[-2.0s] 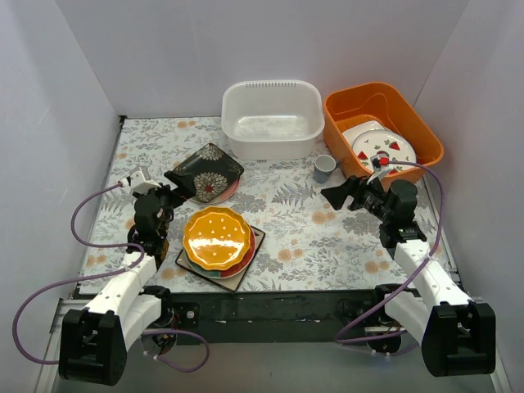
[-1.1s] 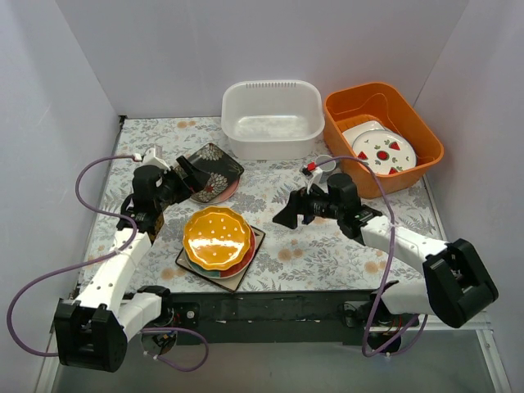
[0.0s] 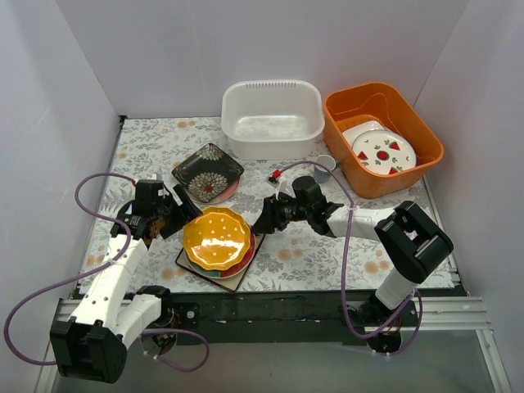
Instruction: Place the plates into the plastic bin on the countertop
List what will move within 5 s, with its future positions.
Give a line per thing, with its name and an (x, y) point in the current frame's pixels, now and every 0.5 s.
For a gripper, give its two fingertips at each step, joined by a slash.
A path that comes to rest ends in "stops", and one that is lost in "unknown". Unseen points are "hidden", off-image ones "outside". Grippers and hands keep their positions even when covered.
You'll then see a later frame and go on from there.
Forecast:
yellow polka-dot plate: (217, 238) (217, 238) (220, 242) (227, 238) (232, 234) (239, 230) (240, 232) (243, 231) (246, 229) (250, 227) (252, 220)
robot's left gripper: (181, 226)/(201, 212) (181, 231)/(200, 217) (180, 230)/(200, 217) (183, 228)/(203, 215) (192, 223)/(210, 213) (195, 227)/(212, 216) (205, 226)/(217, 217) (214, 230)/(224, 223) (225, 227)/(228, 225) stops
robot's right gripper: (250, 230)/(255, 227) (243, 235)/(248, 233) (245, 229)/(245, 229) (251, 225)/(251, 225) (257, 218)/(257, 218) (264, 214)/(264, 214) (264, 215)/(264, 215) (265, 211)/(265, 211) (269, 209)/(269, 209) (269, 208)/(270, 208) (268, 204)/(281, 201)

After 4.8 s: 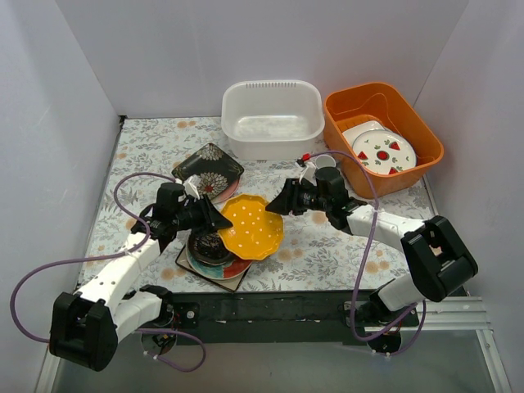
yellow polka-dot plate: (251, 227) (254, 211) (255, 204) (253, 188) (257, 170) (265, 148) (265, 129) (265, 118) (266, 115) (267, 112) (271, 110)
robot's left gripper: (227, 226)/(231, 223) (230, 215)/(234, 213) (233, 204)/(237, 202) (228, 194)/(233, 191) (235, 173)/(239, 170) (243, 149)/(247, 147) (239, 129)/(243, 126) (246, 123)/(250, 120) (249, 115)/(252, 112) (249, 114)/(252, 111) (247, 108)/(251, 107)
robot's right gripper: (265, 208)/(273, 207) (281, 202)/(298, 198) (284, 208)/(302, 204) (279, 211)/(296, 205) (282, 218)/(298, 212) (286, 222)/(303, 216) (284, 228)/(300, 222) (284, 231)/(299, 225) (287, 238)/(302, 232) (292, 241)/(308, 236) (291, 244)/(308, 239)

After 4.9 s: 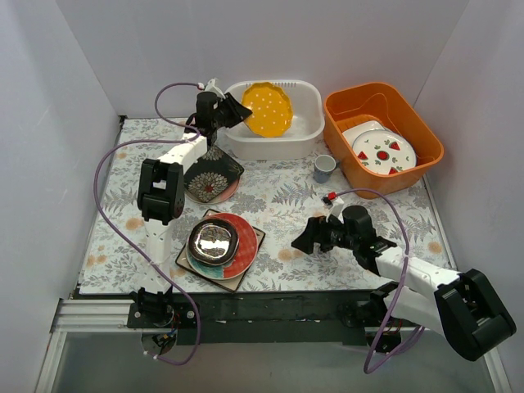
yellow polka-dot plate: (267, 110) (281, 113) (282, 117) (276, 122) (273, 127) (270, 130) stops
robot's left gripper: (246, 113)/(250, 110) (260, 99)/(265, 98) (261, 122)/(266, 121) (259, 122)/(263, 121) (254, 118)/(269, 117) (251, 117)/(271, 118) (260, 115)/(283, 121) (251, 110)/(277, 115) (235, 127)/(263, 128) (230, 143)/(257, 141) (225, 161)/(252, 158)
robot's right gripper: (292, 243)/(308, 238) (291, 244)/(307, 239) (290, 243)/(306, 239) (290, 245)/(305, 240) (289, 245)/(304, 240) (289, 245)/(304, 241) (288, 245)/(304, 241) (288, 245)/(303, 241) (287, 247)/(301, 242) (286, 247)/(300, 242) (284, 238)/(298, 234)

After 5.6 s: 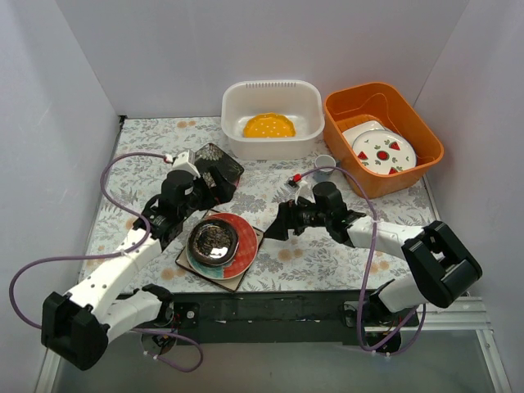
clear glass plate: (213, 241) (213, 241) (213, 241) (213, 241) (213, 241) (213, 241) (215, 243) (219, 243) (223, 241) stops
small round black plate: (213, 242) (213, 242) (213, 242) (213, 242) (213, 242) (213, 243) (215, 245) (219, 244) (223, 243) stops
robot's left gripper: (208, 193)/(234, 185) (199, 201)/(224, 190) (205, 206)/(229, 196) (198, 210)/(222, 199) (195, 216)/(219, 205) (198, 221)/(222, 209) (198, 219)/(222, 208) (191, 218)/(217, 206) (194, 229)/(218, 217) (201, 234)/(222, 223) (209, 238)/(225, 230)
robot's right gripper: (264, 234)/(276, 226) (254, 235)/(266, 227) (249, 234)/(259, 229) (236, 233)/(242, 230) (234, 234)/(238, 232) (233, 233)/(238, 231) (234, 230)/(234, 230) (237, 228)/(237, 228) (241, 227)/(241, 227) stops

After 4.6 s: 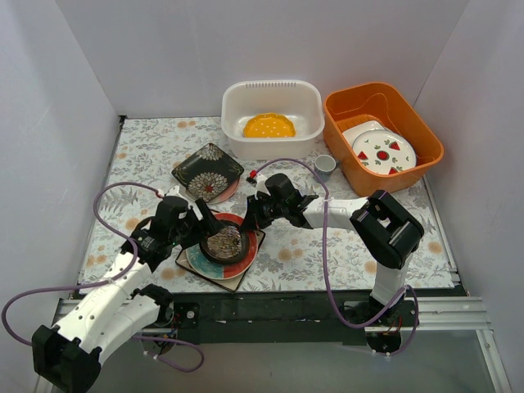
clear glass plate: (224, 241) (227, 241) (228, 240) (227, 238) (227, 226) (235, 217) (252, 193) (260, 174) (264, 158) (268, 142) (272, 128)
robot's left gripper: (203, 235)/(223, 225) (212, 238)/(223, 232) (216, 238)/(219, 236) (213, 236)/(216, 234) (211, 229)/(214, 228) (221, 216)/(223, 215) (239, 191)/(241, 190) (246, 171)/(249, 170) (242, 155)/(245, 154) (252, 143)/(255, 142) (261, 128)/(263, 127)
robot's right gripper: (242, 227)/(242, 227) (242, 227)/(242, 227) (240, 230)/(245, 227) (238, 228)/(248, 222) (243, 225)/(252, 219) (263, 219)/(274, 214) (281, 220)/(296, 214) (281, 224)/(297, 216) (275, 230)/(289, 221) (280, 234)/(293, 225) (285, 234)/(300, 225)

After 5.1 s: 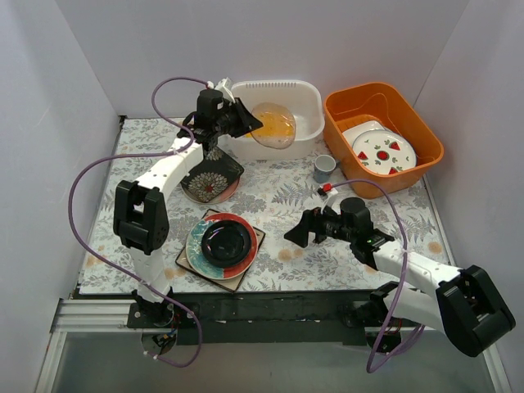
clear glass plate: (273, 125) (257, 113) (262, 113) (265, 105) (264, 113) (266, 123) (271, 128) stops
robot's left gripper: (259, 125)/(261, 124) (244, 115)/(246, 114) (249, 115)/(251, 113) (252, 108)/(254, 106) (253, 116)/(255, 115) (253, 122)/(264, 118) (242, 117)/(262, 111) (246, 123)/(265, 117) (236, 134)/(256, 128) (217, 157)/(239, 149) (204, 192)/(225, 181)
robot's right gripper: (284, 235)/(299, 227) (278, 238)/(291, 231) (280, 242)/(292, 234) (285, 243)/(298, 234) (286, 244)/(300, 236) (283, 245)/(297, 238) (282, 245)/(294, 237) (283, 245)/(296, 236) (282, 245)/(295, 237) (272, 243)/(284, 234) (263, 235)/(275, 225)

